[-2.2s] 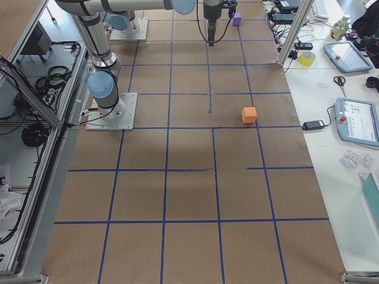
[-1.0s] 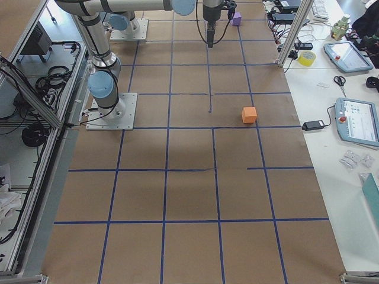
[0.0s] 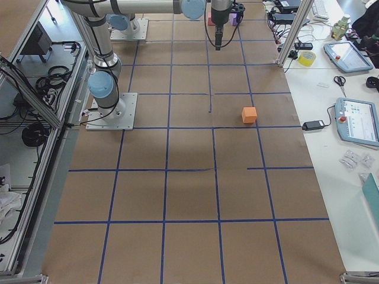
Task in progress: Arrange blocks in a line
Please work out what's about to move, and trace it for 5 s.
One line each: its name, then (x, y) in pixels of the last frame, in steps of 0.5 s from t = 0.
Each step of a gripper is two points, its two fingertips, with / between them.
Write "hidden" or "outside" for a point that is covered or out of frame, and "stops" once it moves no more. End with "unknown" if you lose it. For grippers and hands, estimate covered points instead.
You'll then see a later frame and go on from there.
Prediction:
orange cube: (249, 115) (249, 115) (249, 115) (249, 115) (249, 115) (249, 115) (249, 115) (249, 115) (249, 107) (248, 97) (247, 84)
robot's right gripper: (220, 38)/(219, 50) (248, 56)/(249, 69) (251, 80)/(254, 94) (247, 95)/(251, 108) (249, 104)/(253, 117) (250, 108)/(254, 120) (249, 109)/(253, 122) (249, 111)/(253, 123) (249, 113)/(252, 122) (250, 107)/(252, 115) (247, 77)/(248, 84)

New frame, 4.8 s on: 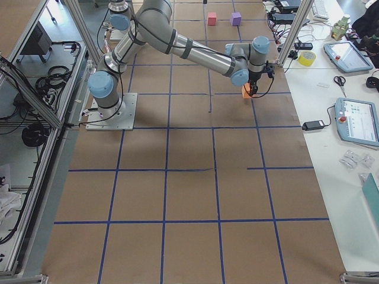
orange cube: (248, 91) (244, 72) (241, 55) (240, 57) stops
robot's left gripper: outside/(205, 4) outside/(205, 3) outside/(205, 4) outside/(205, 4) outside/(206, 4) outside/(209, 4) (216, 0)/(218, 8) (227, 13)/(229, 21) (237, 29)/(240, 36) (240, 42)/(244, 50) (238, 48)/(242, 57)
robot's right gripper: (249, 89)/(251, 97) (243, 60)/(244, 67) (242, 52)/(242, 59) (241, 54)/(241, 61) (241, 52)/(242, 62) (240, 39)/(241, 49) (217, 35)/(217, 45) (207, 34)/(206, 45) (210, 30)/(208, 42) (208, 32)/(207, 44) (210, 33)/(209, 45)

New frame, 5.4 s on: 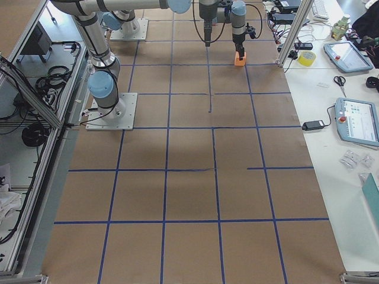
orange cube: (240, 59) (240, 59) (240, 59) (240, 55) (240, 48) (241, 41) (238, 32) (234, 22) (230, 12) stops
robot's left gripper: (238, 51)/(241, 59) (238, 54)/(241, 63) (239, 54)/(242, 63) (239, 54)/(242, 62) (241, 53)/(242, 58) (241, 40)/(243, 44) (237, 23)/(239, 28) (231, 15)/(233, 19) (228, 9)/(230, 13) (228, 7)/(229, 12) (227, 11)/(227, 15)

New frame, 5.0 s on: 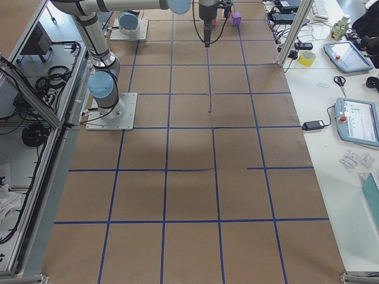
orange cube: (228, 12) (228, 14) (228, 15) (227, 17) stops
robot's left gripper: (227, 10)/(227, 15) (227, 14)/(227, 18) (227, 15)/(228, 19) (227, 16)/(228, 20) (226, 17)/(227, 21) (225, 17)/(226, 21) (224, 15)/(225, 21) (223, 9)/(224, 16) outside/(221, 5) outside/(219, 2) outside

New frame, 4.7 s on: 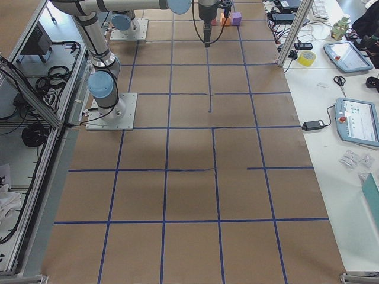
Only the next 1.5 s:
robot's left gripper: outside/(218, 0) outside outside outside

